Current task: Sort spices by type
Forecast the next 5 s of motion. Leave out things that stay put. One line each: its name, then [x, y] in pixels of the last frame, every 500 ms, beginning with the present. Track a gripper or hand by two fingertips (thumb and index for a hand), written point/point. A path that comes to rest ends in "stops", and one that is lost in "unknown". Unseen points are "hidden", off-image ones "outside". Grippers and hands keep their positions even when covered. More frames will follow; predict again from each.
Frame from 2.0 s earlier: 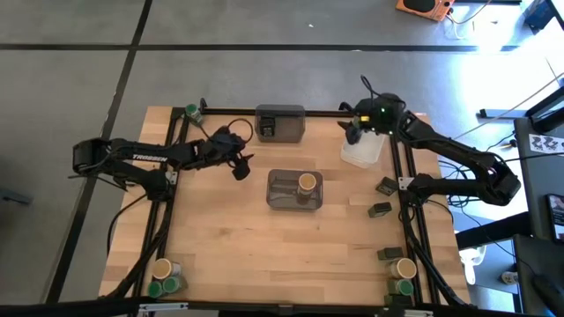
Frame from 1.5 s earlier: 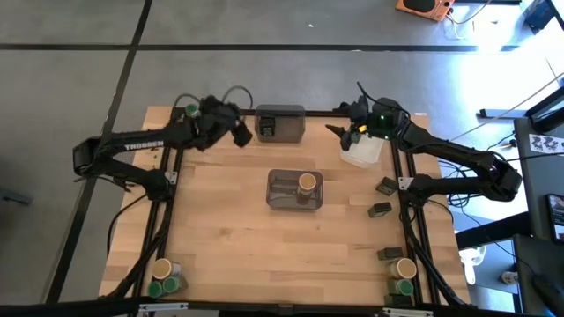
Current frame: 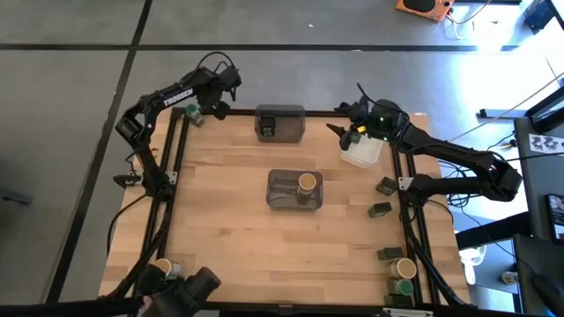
spice jar with green lid: [194, 115] [194, 115] [194, 115] [194, 115] [194, 115] [195, 116] [200, 119] [206, 122] [211, 126] [217, 130] [223, 135]
hand on the left: [152, 308]/[145, 298] outside outside outside [176, 311]/[139, 291] [179, 309]/[142, 290] [179, 308]/[144, 289] outside outside outside outside
robot's left gripper: [195, 95]/[206, 105] [205, 100]/[214, 110] [195, 96]/[207, 108] [191, 96]/[208, 109] [188, 105]/[203, 119] [186, 105]/[201, 118] [192, 114]/[206, 127] [198, 117]/[212, 132] [203, 120]/[214, 133] [210, 126]/[215, 134] [220, 130]/[224, 140]

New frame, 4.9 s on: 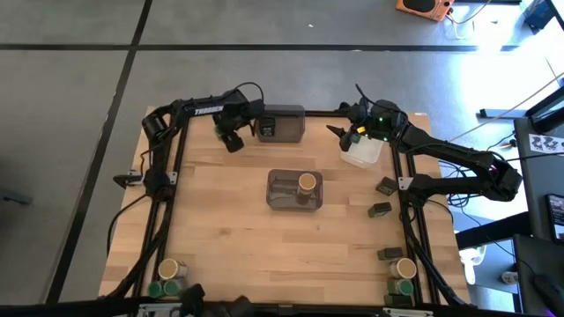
spice jar with green lid: [221, 133] [234, 144] [244, 151] [249, 153] [247, 153] [253, 156] stops
robot's left gripper: [218, 129]/[222, 138] [233, 143]/[237, 154] [246, 151]/[249, 162] [253, 148]/[256, 159] [246, 154]/[249, 164] [252, 153]/[255, 164] [252, 149]/[255, 164] [245, 141]/[251, 157] [243, 151]/[248, 166] [240, 162]/[245, 177] [238, 151]/[246, 165]
robot's right gripper: [327, 125]/[334, 112] [327, 125]/[335, 112] [327, 125]/[334, 112] [327, 124]/[334, 111] [327, 125]/[334, 112] [327, 125]/[335, 112] [327, 125]/[335, 112] [326, 126]/[333, 113] [311, 140]/[313, 126] [283, 151]/[284, 136] [261, 151]/[262, 136]

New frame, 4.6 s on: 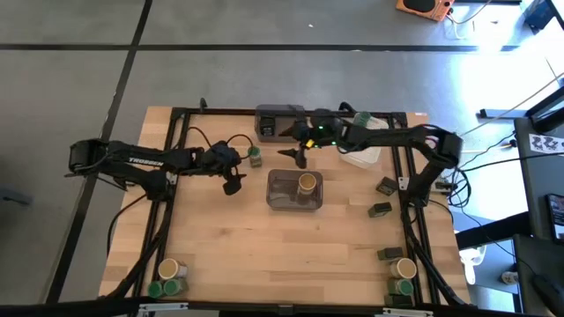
spice jar with green lid: [255, 157] [255, 157] [255, 157] [255, 157] [256, 156] [265, 142] [307, 119] [342, 120] [351, 128] [353, 137] [353, 141]
robot's left gripper: [241, 160]/[246, 175] [238, 150]/[246, 164] stops
robot's right gripper: [277, 151]/[279, 136] [259, 153]/[260, 139] [253, 158]/[255, 144] [249, 161]/[252, 147] [249, 158]/[251, 149] [257, 145]/[259, 135] [300, 118]/[305, 106] [339, 120]/[347, 111] [347, 130]/[356, 123] [348, 136]/[356, 130] [346, 141]/[354, 135]

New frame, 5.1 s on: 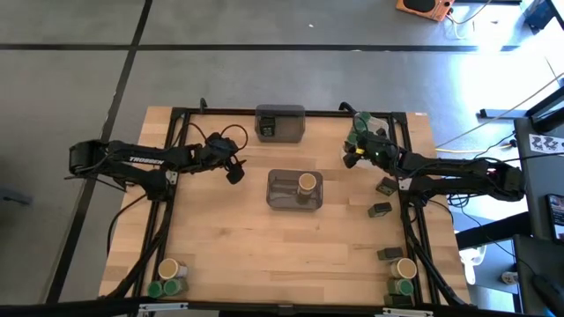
robot's left gripper: [237, 147]/[246, 160] [237, 147]/[246, 160] [237, 147]/[246, 160] [237, 147]/[246, 160] [238, 147]/[246, 160] [246, 153]/[252, 167] stops
robot's right gripper: [346, 141]/[354, 135] [343, 144]/[352, 137] [343, 144]/[352, 137] [344, 141]/[358, 131] [333, 144]/[345, 130] [326, 172]/[329, 155] [332, 186]/[334, 167] [357, 200]/[363, 183] [375, 208]/[382, 191] [379, 216]/[383, 197] [380, 217]/[382, 205]

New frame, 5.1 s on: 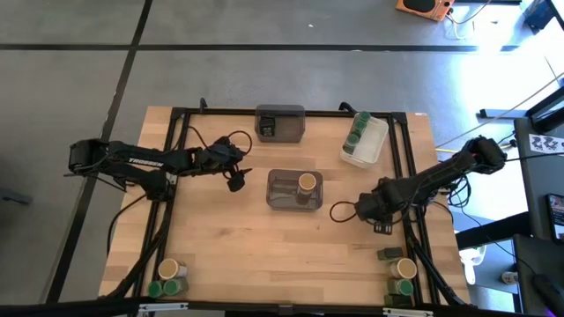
dark spice tin with green top: hidden hidden [322, 145] [303, 122] [290, 112] [291, 115] [291, 118] [292, 122] stops
hand on the right: outside outside outside outside outside [322, 299]/[318, 284] [321, 297]/[318, 283] [320, 295]/[318, 281] [321, 296]/[318, 278] [329, 313]/[327, 295] outside
robot's right gripper: [381, 215]/[382, 207] [351, 191]/[352, 185] [327, 146]/[329, 140] [309, 125]/[310, 119] [295, 111]/[296, 105] [297, 116]/[297, 110] [297, 121]/[298, 115] [298, 123]/[298, 118] [298, 126]/[299, 116] [309, 132]/[310, 118] [334, 156]/[338, 141]

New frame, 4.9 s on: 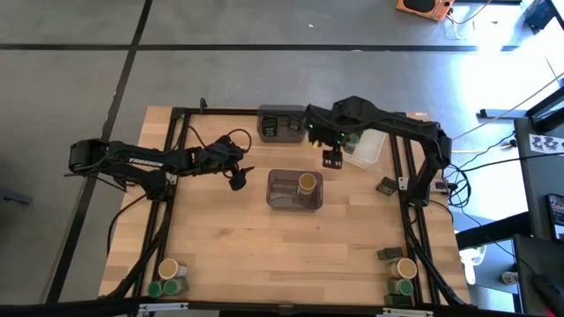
dark spice tin with green top: [387, 187] [387, 187] [387, 187] [386, 186] [384, 184] [381, 181] [360, 165] [331, 145] [311, 136] [300, 132] [292, 129]
robot's right gripper: [330, 155]/[332, 140] [338, 152]/[343, 137] [367, 165]/[374, 151] [388, 188]/[395, 175] [384, 192]/[391, 180] [384, 189]/[386, 184] [365, 175]/[367, 169] [335, 147]/[336, 140] [316, 138]/[318, 131] [299, 126]/[300, 119] [298, 131]/[299, 125]

